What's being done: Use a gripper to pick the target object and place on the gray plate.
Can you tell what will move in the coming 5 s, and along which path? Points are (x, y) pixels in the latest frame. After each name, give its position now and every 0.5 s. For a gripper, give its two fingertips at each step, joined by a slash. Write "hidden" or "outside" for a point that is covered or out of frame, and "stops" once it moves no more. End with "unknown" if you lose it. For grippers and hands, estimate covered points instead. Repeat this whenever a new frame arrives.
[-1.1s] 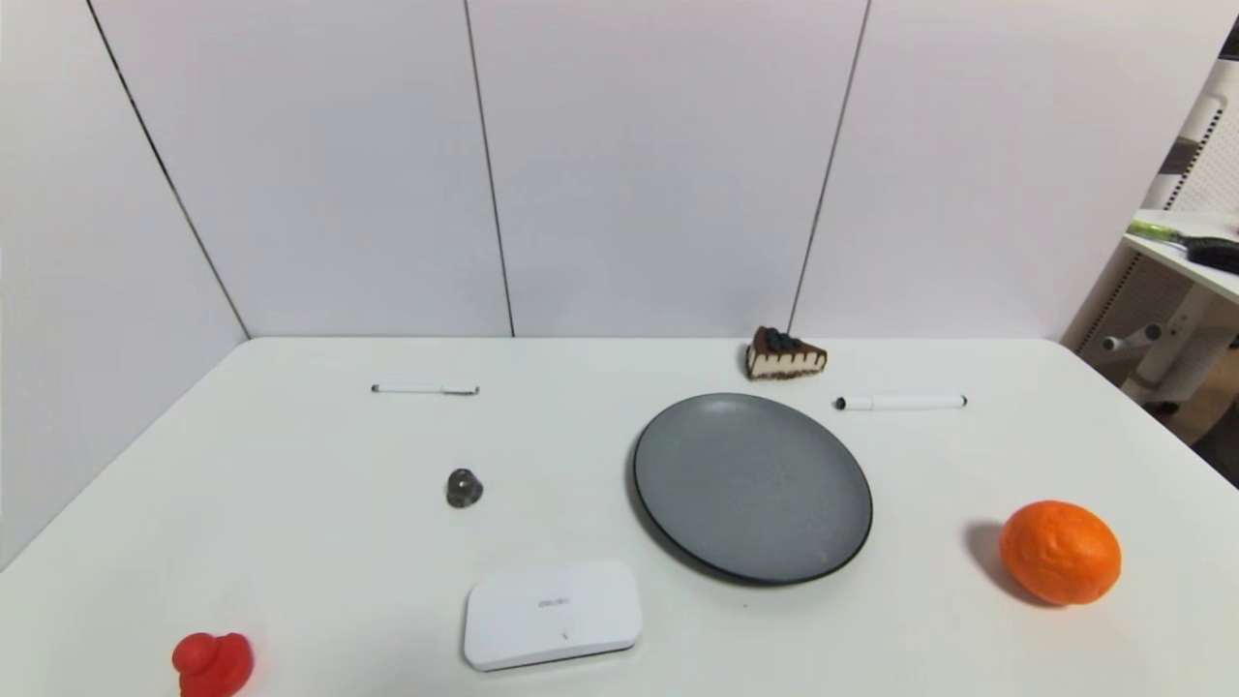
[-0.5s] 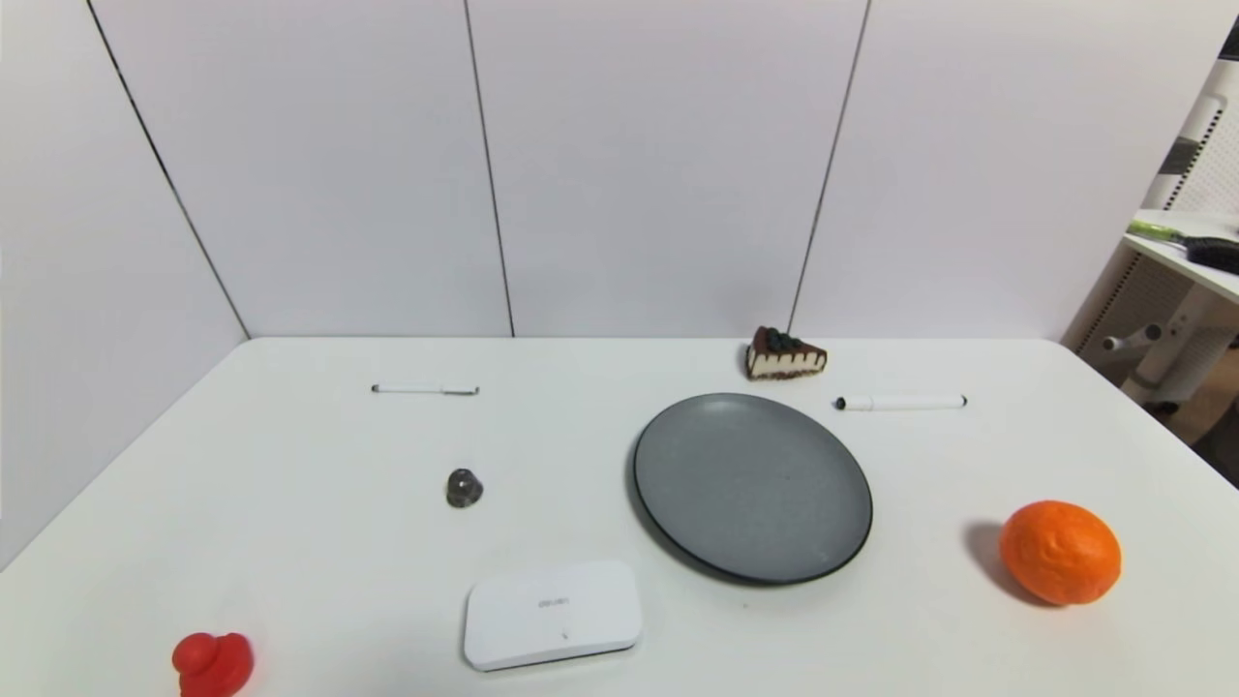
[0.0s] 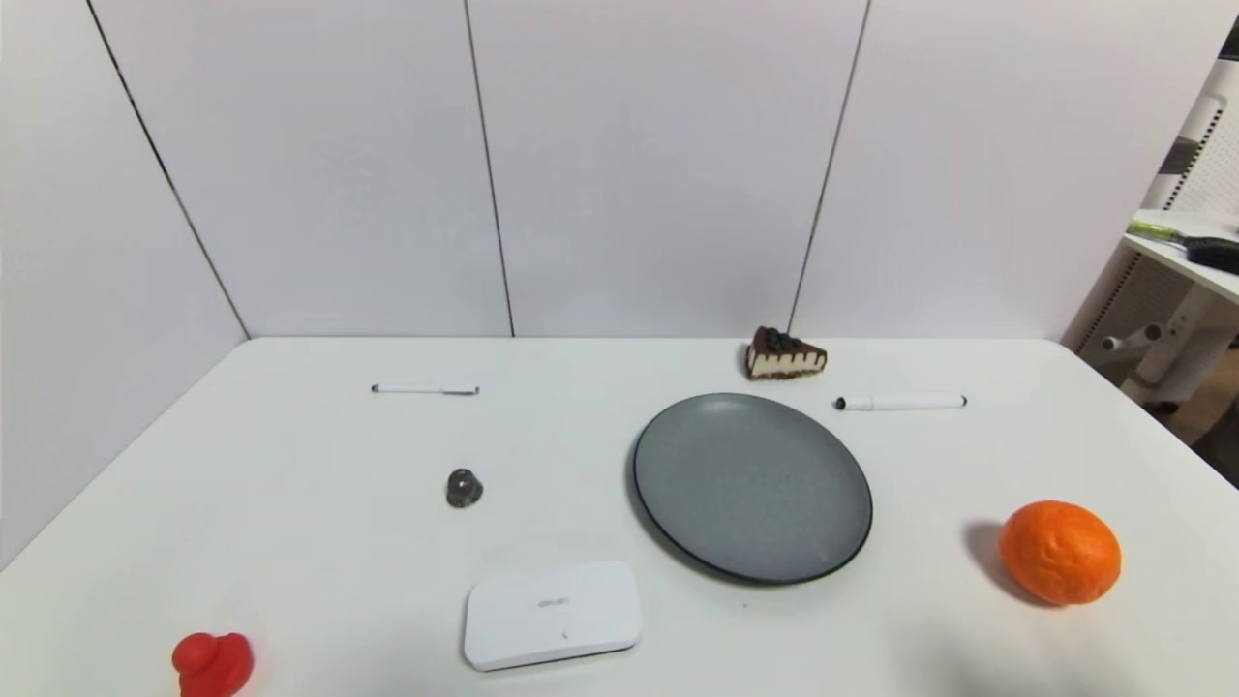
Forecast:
robot's right gripper: outside (1094, 322)/(1204, 323) (889, 304)/(945, 288) (821, 313)/(860, 286) (788, 317)/(822, 288) (778, 326)/(812, 295) (770, 339)/(803, 307) (767, 353)/(798, 320) (766, 356)/(797, 322) (772, 347)/(790, 328) (775, 345)/(787, 331)

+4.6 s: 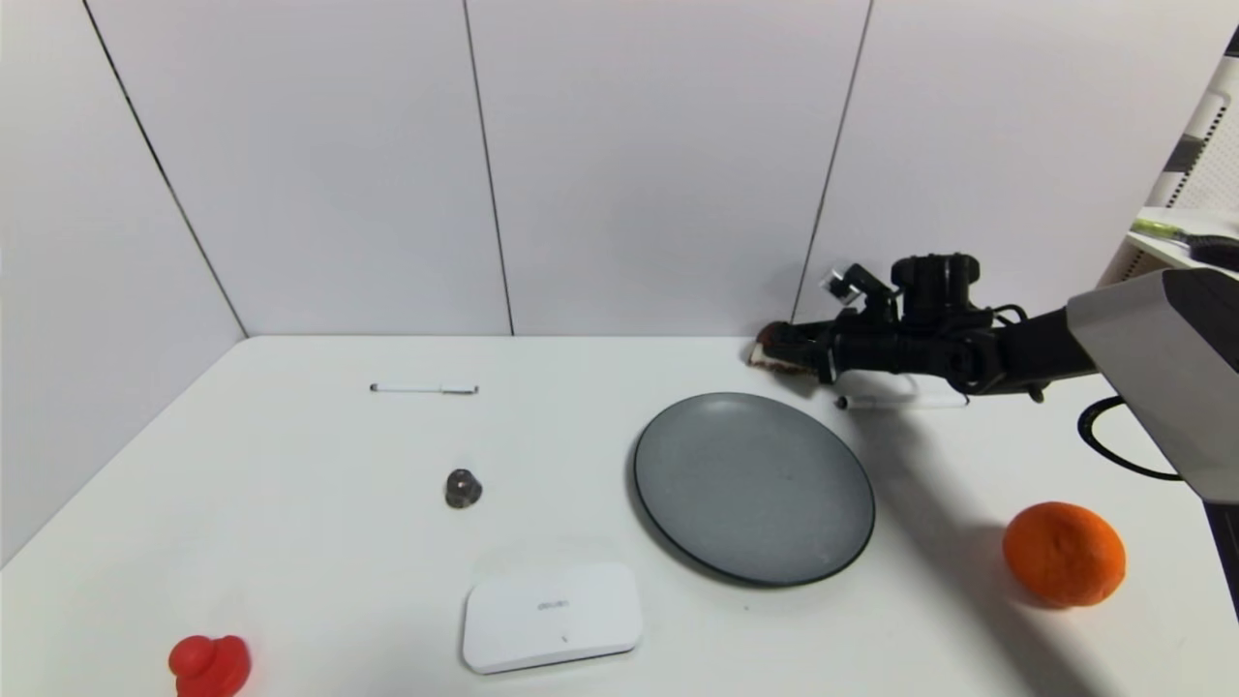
chocolate-topped cake slice: (786, 348) (793, 345) (801, 352) (808, 390) (788, 435) (761, 444) (744, 448) stops
robot's right gripper: (773, 346)/(788, 329) (776, 343)/(788, 329) (792, 343)/(805, 328) (799, 387)/(811, 368) (774, 436)/(784, 409) (744, 450)/(754, 422) (727, 454)/(740, 420) (722, 460)/(743, 407) (802, 432)/(829, 366) (1012, 451)/(1050, 372) (1202, 653)/outside

